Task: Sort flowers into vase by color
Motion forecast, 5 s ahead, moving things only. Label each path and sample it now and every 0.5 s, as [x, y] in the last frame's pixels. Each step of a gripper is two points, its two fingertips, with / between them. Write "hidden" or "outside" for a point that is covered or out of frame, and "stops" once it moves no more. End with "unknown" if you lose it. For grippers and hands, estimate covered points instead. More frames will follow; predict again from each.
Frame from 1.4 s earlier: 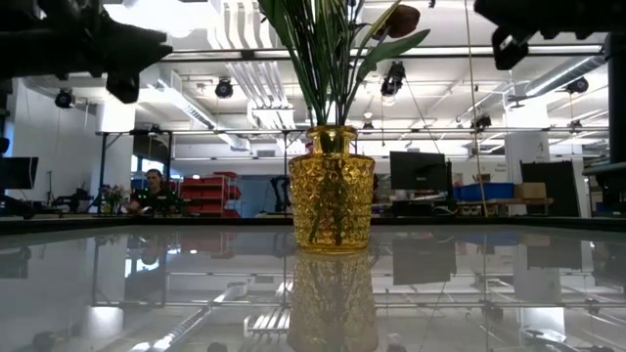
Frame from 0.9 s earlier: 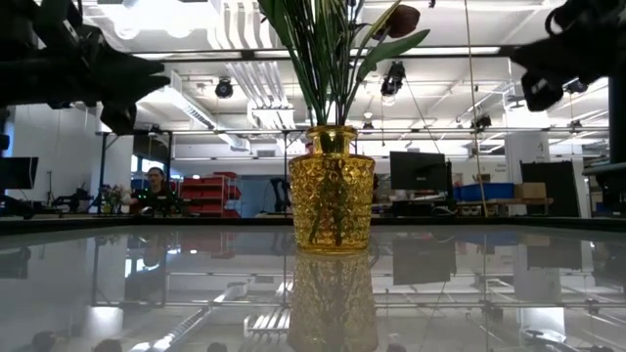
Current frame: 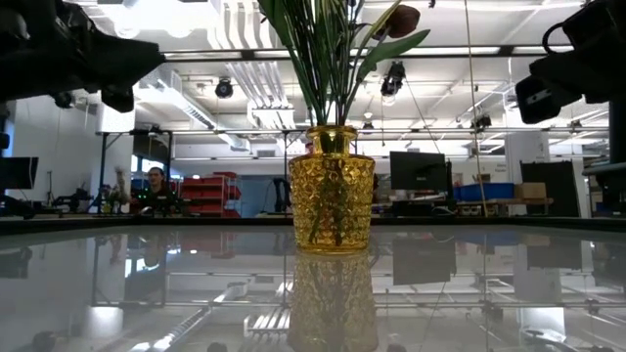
robot's left gripper: [161, 58]/[156, 51] [156, 44]/[151, 38] [159, 48]/[153, 41] [166, 65]/[161, 58] [171, 111]/[169, 106] [166, 109]/[162, 106] [167, 117]/[162, 115] [167, 117]/[163, 115] [167, 110]/[163, 107] stops
robot's right gripper: [535, 78]/[535, 78] [543, 52]/[543, 52] [528, 57]/[528, 57] [527, 60]/[527, 60] [496, 108]/[496, 108] stops

